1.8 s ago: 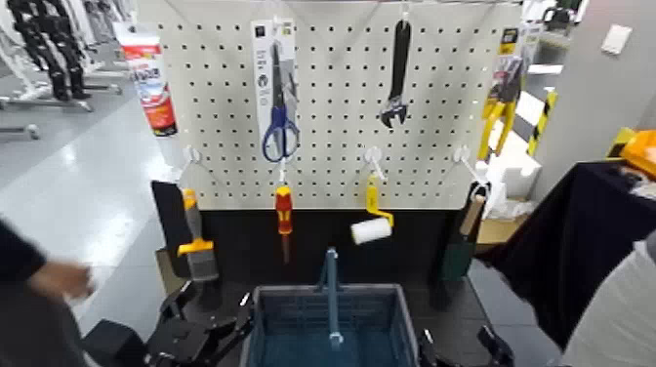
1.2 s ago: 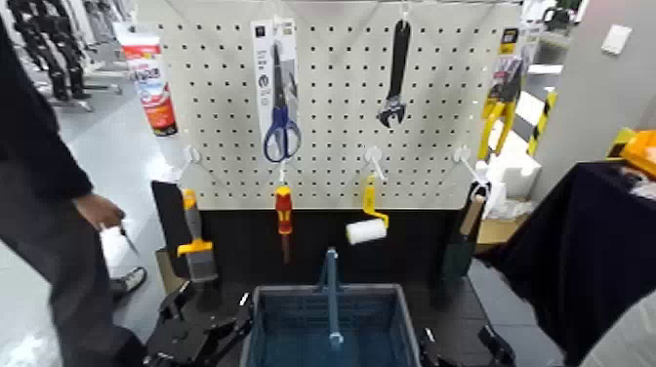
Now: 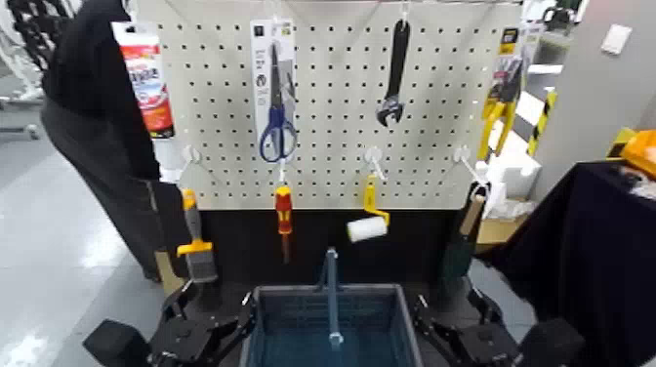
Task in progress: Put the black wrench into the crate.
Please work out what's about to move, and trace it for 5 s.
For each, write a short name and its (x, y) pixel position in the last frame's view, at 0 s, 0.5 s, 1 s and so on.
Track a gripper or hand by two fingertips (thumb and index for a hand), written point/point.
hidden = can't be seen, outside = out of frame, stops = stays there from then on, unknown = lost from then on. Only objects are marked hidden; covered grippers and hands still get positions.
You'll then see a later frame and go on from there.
black adjustable wrench: (396, 73) (396, 73) (396, 74) (396, 74) (397, 74) (398, 74) (396, 73) (396, 73) (396, 73) (399, 67) (400, 43)
hand on the left: outside outside (138, 196)/(137, 207) (42, 165)/(42, 174) (36, 162)/(20, 173) outside outside outside outside outside outside
robot's left gripper: (195, 288)/(252, 299) (195, 286)/(252, 297) (198, 283)/(255, 295) (200, 281)/(256, 293) (200, 279)/(257, 291) (205, 272)/(261, 284) (208, 268)/(265, 282) stops
robot's right gripper: (418, 305)/(471, 294) (415, 267)/(464, 252) (408, 228)/(455, 211) (405, 196)/(451, 179) (399, 159)/(445, 142) (391, 126)/(436, 107) (380, 97)/(424, 77) (375, 79)/(403, 66) (383, 67)/(385, 66) (385, 60)/(387, 59) (387, 32)/(390, 31)

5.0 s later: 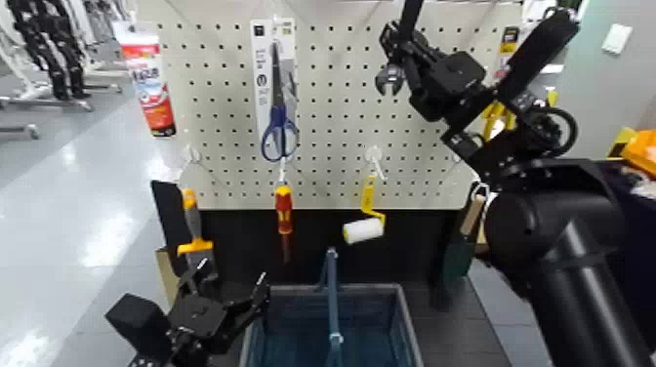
black adjustable wrench: (400, 43) (387, 75) (373, 107) (372, 151) (380, 194) (386, 228) (383, 261) (375, 282) (372, 295) (370, 305) hidden
hand on the right: outside outside outside outside outside outside outside (637, 227)/(624, 232) (607, 238)/(596, 242) (544, 253)/(536, 252) (551, 272)/(541, 269)
robot's right gripper: (387, 32)/(390, 31) (376, 32)/(378, 31) (356, 85)/(358, 84) (360, 148)/(362, 148) (369, 188)/(371, 188) (377, 224)/(379, 223) (371, 255)/(372, 254) (364, 276)/(365, 275) (361, 290)/(362, 289) (359, 304)/(361, 303) (355, 314)/(376, 301)

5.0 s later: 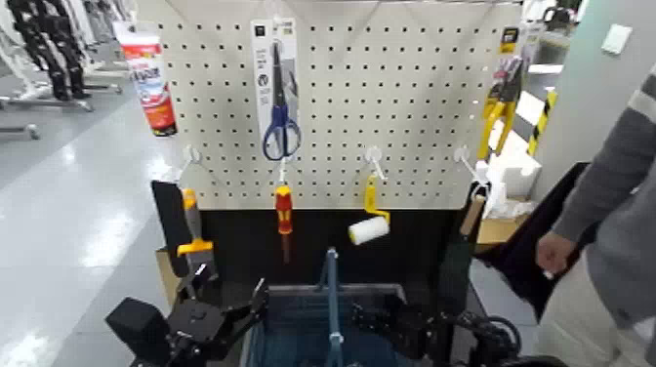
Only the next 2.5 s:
hand on the left: outside outside outside (109, 104)/(112, 111) (46, 135)/(50, 142) (3, 157)/(5, 165)
hand on the right: (551, 272)/(541, 269) (555, 295)/(540, 291) outside outside outside outside
robot's left gripper: (208, 272)/(265, 285) (208, 272)/(264, 285) (204, 275)/(261, 288) (195, 284)/(253, 296) (192, 292)/(250, 303) (192, 293)/(251, 304)
robot's right gripper: (355, 314)/(376, 301) (360, 311)/(398, 288) (385, 299)/(436, 283) (405, 309)/(465, 297) (415, 323)/(479, 314) (415, 325)/(480, 316)

